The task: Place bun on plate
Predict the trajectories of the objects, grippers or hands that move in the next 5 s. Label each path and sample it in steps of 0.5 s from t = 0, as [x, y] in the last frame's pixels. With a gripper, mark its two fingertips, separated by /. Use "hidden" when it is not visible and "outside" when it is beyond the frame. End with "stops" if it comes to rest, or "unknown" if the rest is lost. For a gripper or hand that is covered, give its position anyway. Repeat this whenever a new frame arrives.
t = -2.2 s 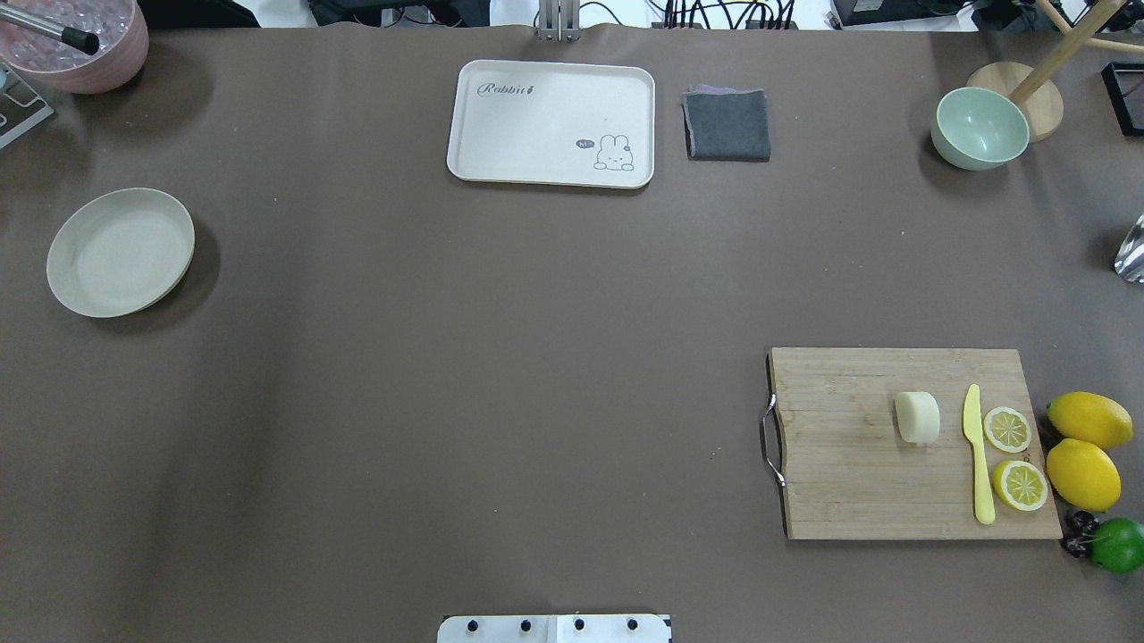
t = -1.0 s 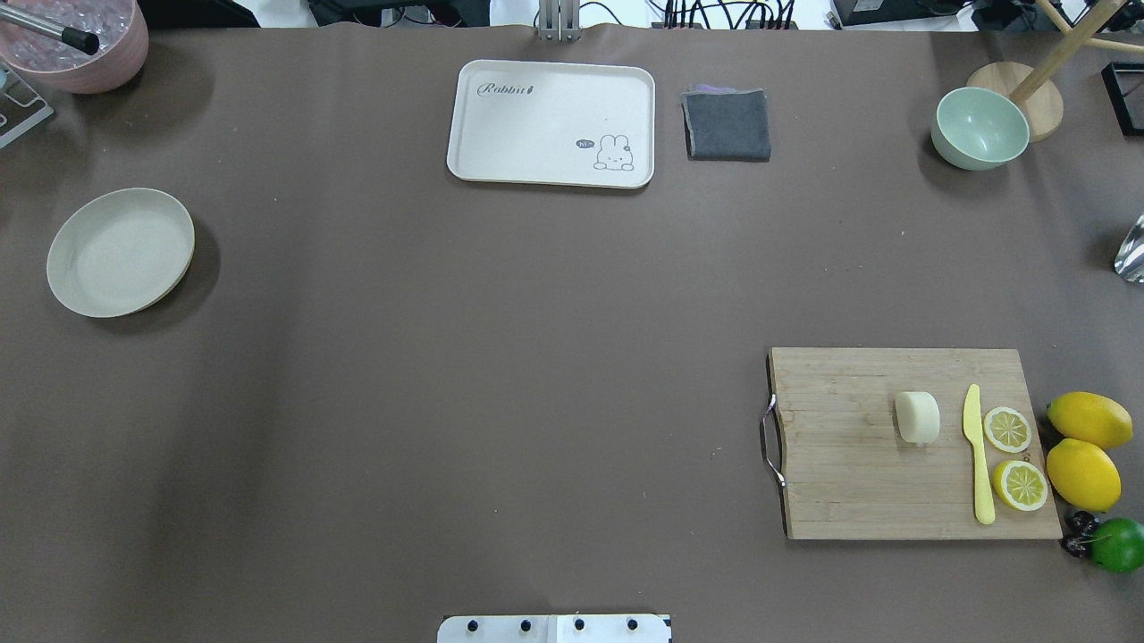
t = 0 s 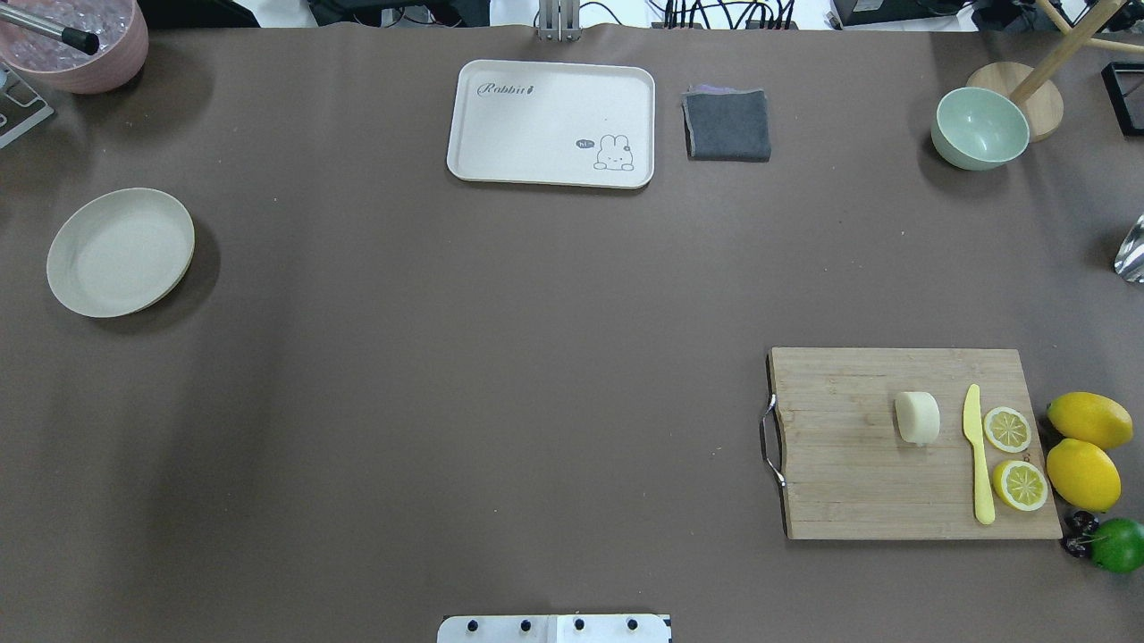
round cream plate: [120, 252] [120, 252] [120, 252] [120, 252] [120, 252] [120, 252] [120, 252] [120, 252] [119, 258] [142, 242] [233, 214]
robot's left gripper: outside outside outside outside/[8, 247] [1, 249]/[53, 251] [10, 252]/[62, 253] [25, 254]/[68, 255] [44, 257]/[64, 258] [46, 259]/[63, 259] [65, 248]/[67, 248] [145, 210]/[147, 210]
robot's right gripper: outside outside outside [1126, 291]/outside [1101, 290]/outside stops

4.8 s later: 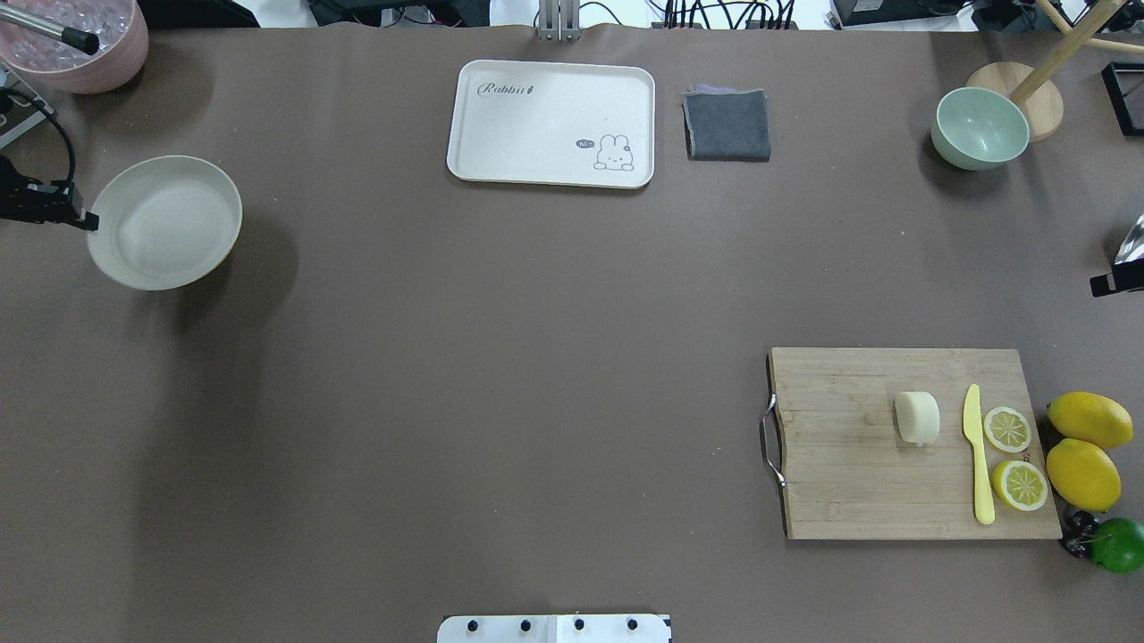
round cream plate: [164, 221] [309, 205] [396, 244] [477, 289] [558, 334] [563, 347] stops
white bun: [917, 416] [917, 416] [917, 416] [917, 416] [917, 416] [917, 416] [917, 416] [917, 416] [917, 416] [909, 412] [866, 393]
robot's left gripper: [91, 226]/[93, 226] [233, 216]/[235, 215] [389, 258]/[391, 257] [471, 314]/[473, 314] [486, 341]/[488, 340] [462, 335]/[493, 329] [283, 213]/[352, 209] [167, 157]/[240, 158] [152, 165]/[225, 167] [140, 166]/[212, 170] outside/[59, 119]
robot's right gripper: [1099, 288]/outside [1099, 287]/outside [1082, 271]/outside [1038, 264]/[1106, 267] [997, 279]/[1065, 284] [961, 302]/[1029, 309] [945, 353]/[1014, 361] [899, 398]/[968, 405] [882, 425]/[948, 425] [899, 426]/[922, 425] [861, 404]/[869, 404]

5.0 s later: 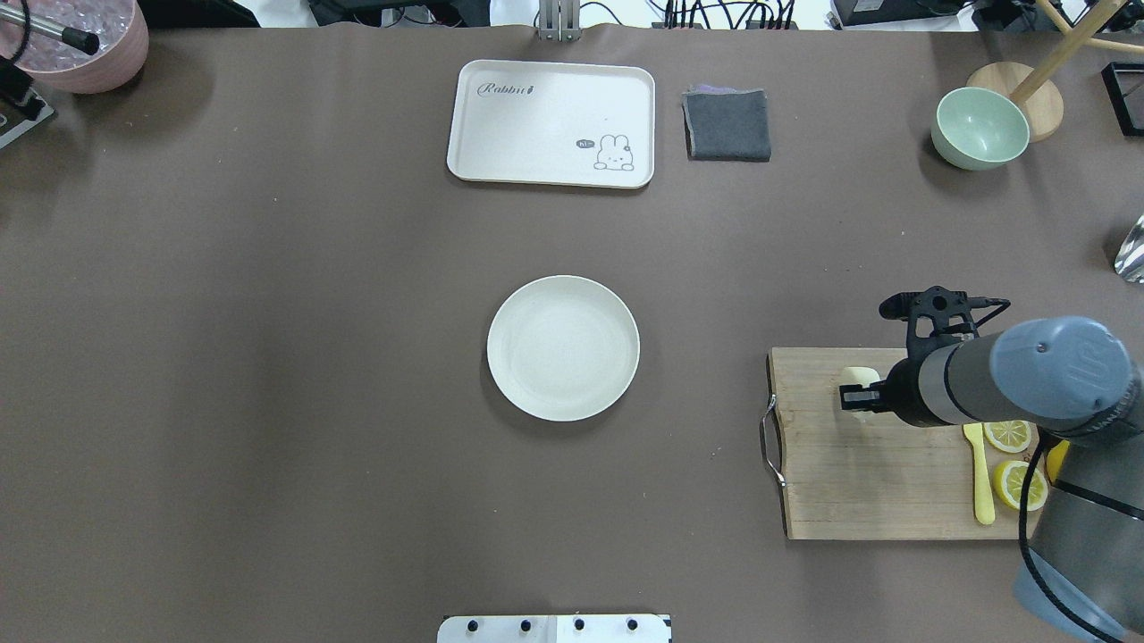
white bun: [862, 391] [763, 359] hidden hidden hidden [592, 359] stops
robot's left gripper: outside/[40, 115] outside outside outside outside outside outside outside outside outside outside
robot's right gripper: [855, 402]/[863, 402] [729, 363]/[737, 363] [586, 342]/[608, 347] [544, 344]/[608, 359] [552, 316]/[618, 332] [617, 228]/[686, 243] [767, 156]/[845, 165] [993, 157]/[1074, 153] outside outside outside

